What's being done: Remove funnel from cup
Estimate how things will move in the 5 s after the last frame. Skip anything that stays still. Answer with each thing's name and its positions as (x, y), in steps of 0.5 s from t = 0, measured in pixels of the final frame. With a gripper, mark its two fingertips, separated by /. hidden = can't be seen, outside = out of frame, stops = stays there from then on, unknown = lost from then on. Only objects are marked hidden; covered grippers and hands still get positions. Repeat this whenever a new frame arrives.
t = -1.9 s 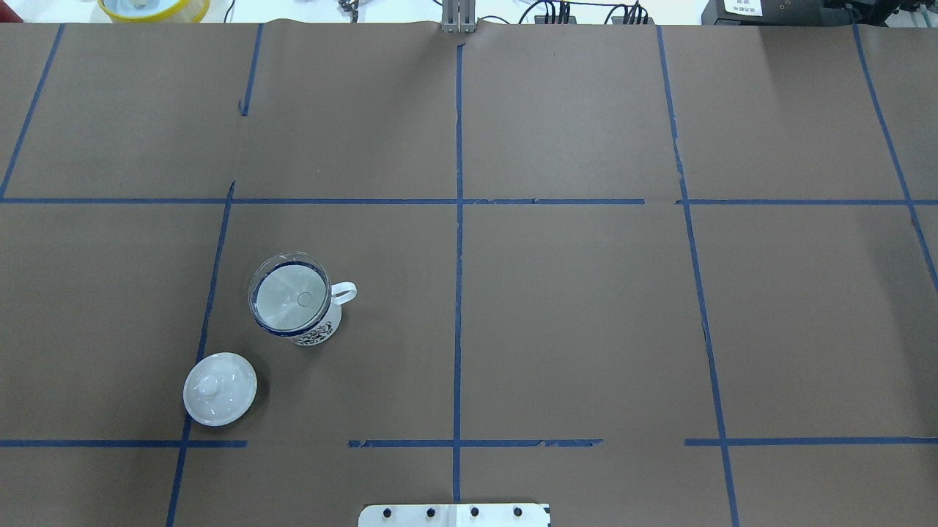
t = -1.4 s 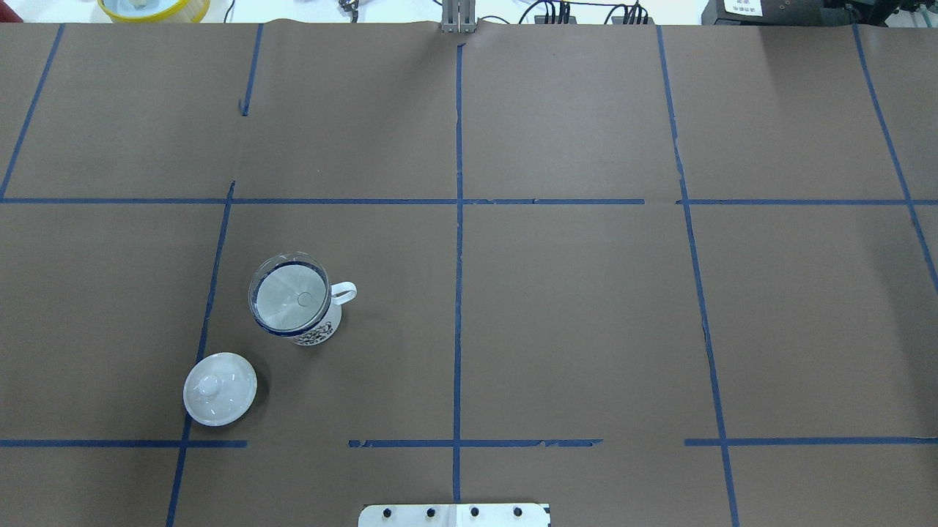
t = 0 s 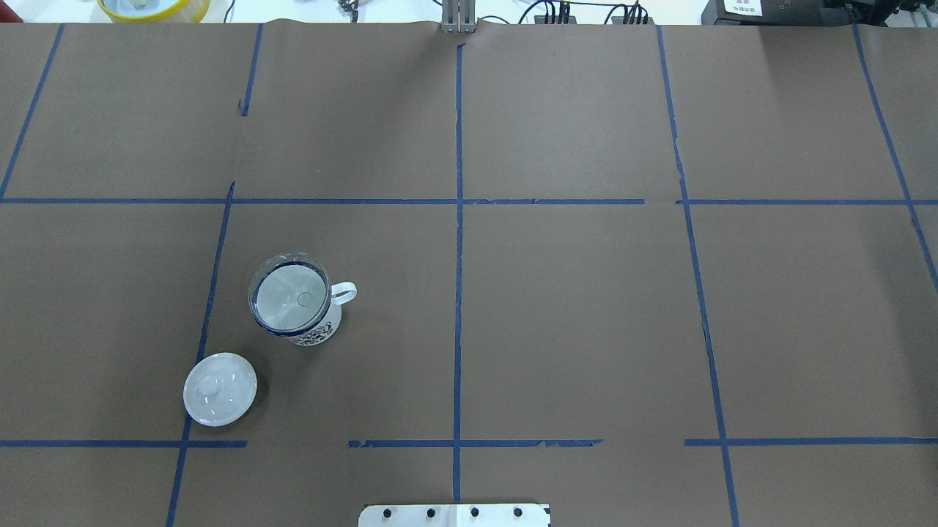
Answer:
clear glass funnel: (289, 294) (289, 294) (289, 294) (289, 294) (286, 292) (277, 282) (270, 236) (283, 167) (315, 108) (319, 110) (322, 115)
robot's left gripper: outside (88, 139)/(148, 143) (249, 217)/(309, 209) (294, 268)/(348, 259) (308, 279)/(342, 274) (321, 277)/(324, 277) (298, 221)/(301, 220) (314, 128)/(316, 126) (323, 72)/(324, 69) (325, 80)/(326, 77) (325, 92)/(331, 80)

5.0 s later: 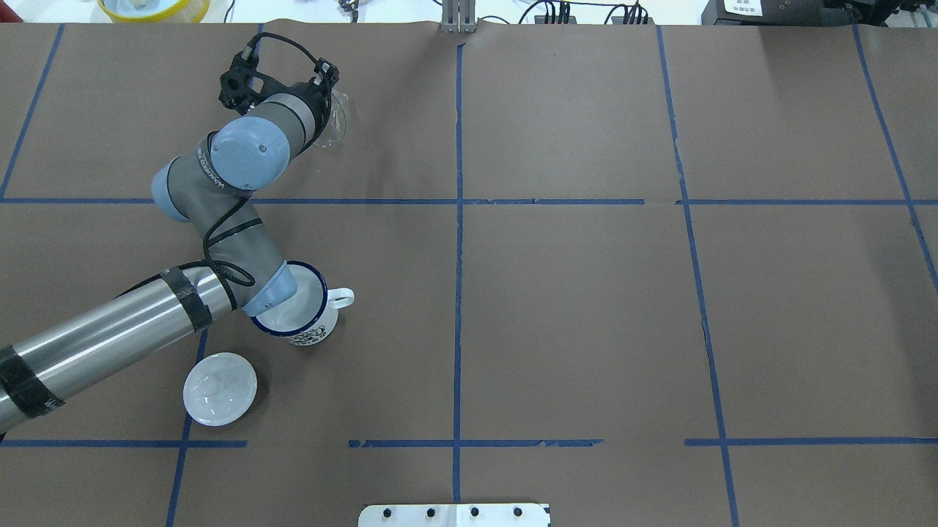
white round lid with knob: (220, 389) (220, 389) (220, 389) (220, 389) (220, 389) (220, 389) (220, 389) (215, 384) (209, 375) (202, 366) (233, 344)
robot's left gripper: (325, 92)/(332, 79) (302, 104)/(337, 67) (182, 150)/(242, 132) (95, 257)/(163, 253) (146, 353)/(209, 352) (165, 378)/(223, 378) (176, 385)/(232, 384) (195, 387)/(234, 386) (206, 382)/(228, 381) (166, 359)/(190, 358) (198, 329)/(224, 326)

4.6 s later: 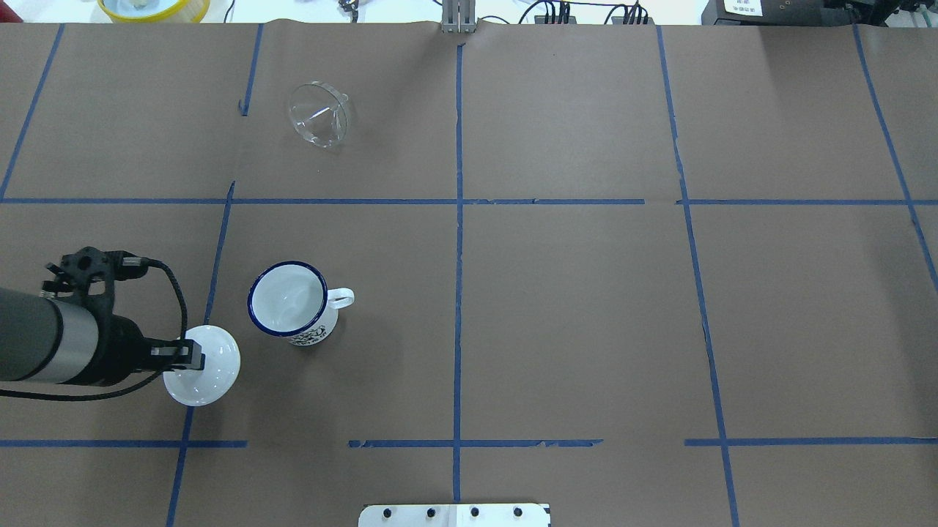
white round lid with knob: (201, 365) (241, 338) (281, 312) (283, 310) (284, 308) (282, 301) (277, 291) (273, 281) stops
robot's left gripper: (158, 355)/(182, 353) (221, 320)/(248, 317) (265, 306)/(291, 303) (269, 304)/(294, 301) (267, 303)/(292, 301) (269, 302)/(293, 300) (261, 284)/(286, 282) stops

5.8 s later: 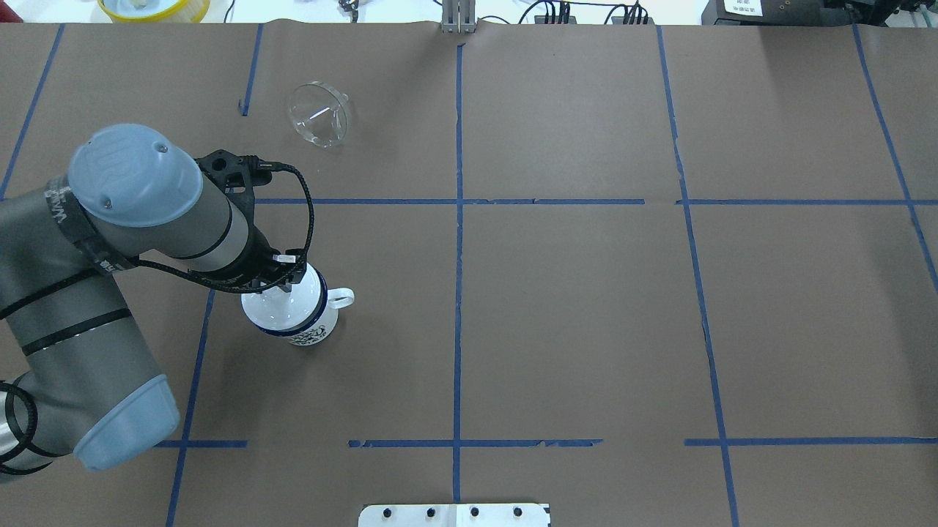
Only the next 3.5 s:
robot's left gripper: (263, 288)/(288, 286) (264, 290)/(288, 288) (263, 291)/(288, 289) (246, 289)/(302, 286) (200, 260)/(265, 266) outside/(59, 199) outside outside

